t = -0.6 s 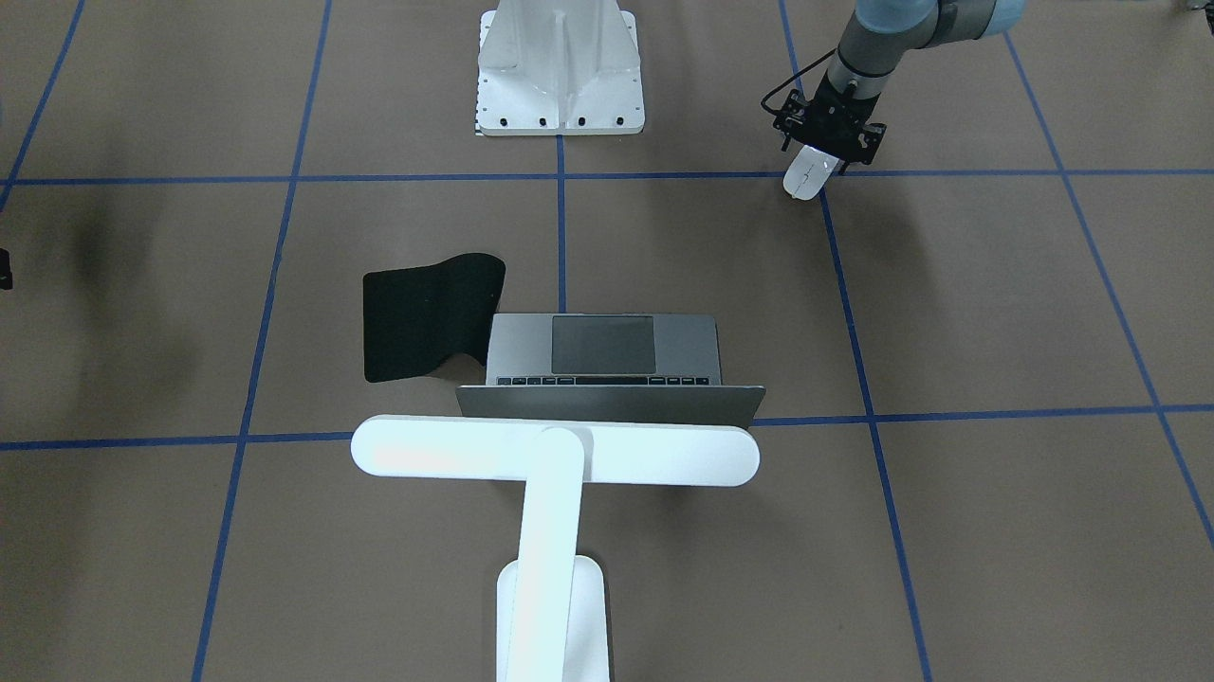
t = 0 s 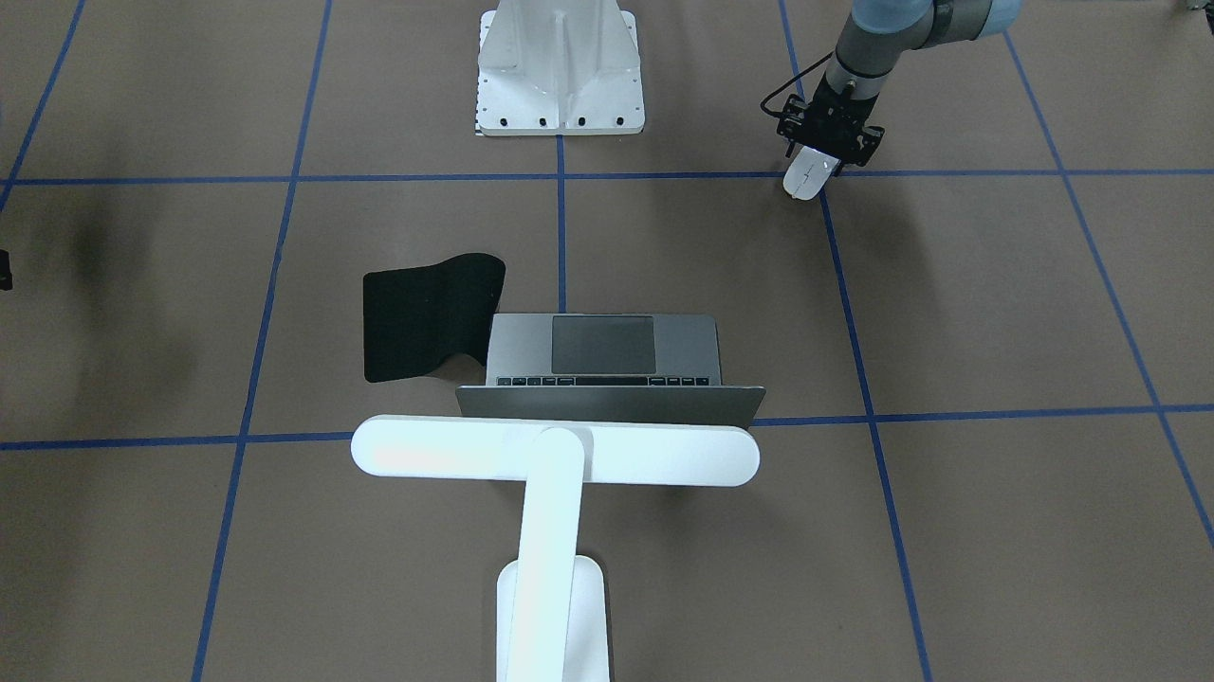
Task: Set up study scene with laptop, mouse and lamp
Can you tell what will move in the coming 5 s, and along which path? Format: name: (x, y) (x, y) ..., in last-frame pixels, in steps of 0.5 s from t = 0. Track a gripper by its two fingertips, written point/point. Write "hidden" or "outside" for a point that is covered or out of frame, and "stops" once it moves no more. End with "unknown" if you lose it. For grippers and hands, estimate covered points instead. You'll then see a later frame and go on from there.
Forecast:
white computer mouse: (808, 172) (802, 165) (796, 157) (756, 155) (703, 155) (648, 159) (587, 170) (519, 189) (467, 209) (442, 233) (416, 257)
robot's left gripper: (835, 174)/(790, 156) (829, 174)/(795, 160) (819, 165)/(785, 150) (790, 156)/(755, 140) (725, 154)/(686, 143) (671, 153)/(629, 148) (610, 159)/(567, 159) (542, 177)/(499, 180) (475, 205)/(430, 210) (436, 239)/(390, 245) (435, 253)/(390, 260)

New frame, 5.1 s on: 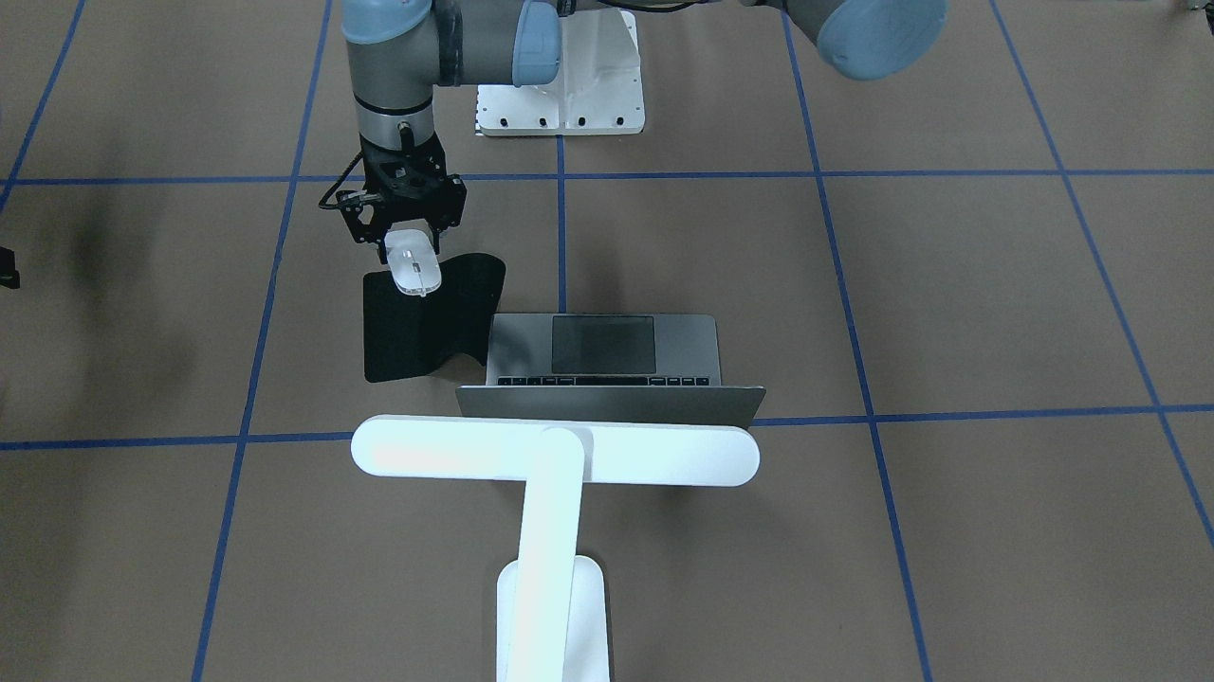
robot's left gripper: (433, 254)/(388, 262) (433, 263)/(380, 273) (443, 254)/(382, 264) (563, 190)/(499, 194) (706, 171)/(640, 173) (863, 170)/(794, 172) (1003, 186)/(927, 187) (1151, 223)/(1065, 222) outside/(1152, 253) outside outside
robot's right gripper: (19, 293)/outside (21, 292)/outside (20, 293)/outside outside outside outside outside outside outside outside outside

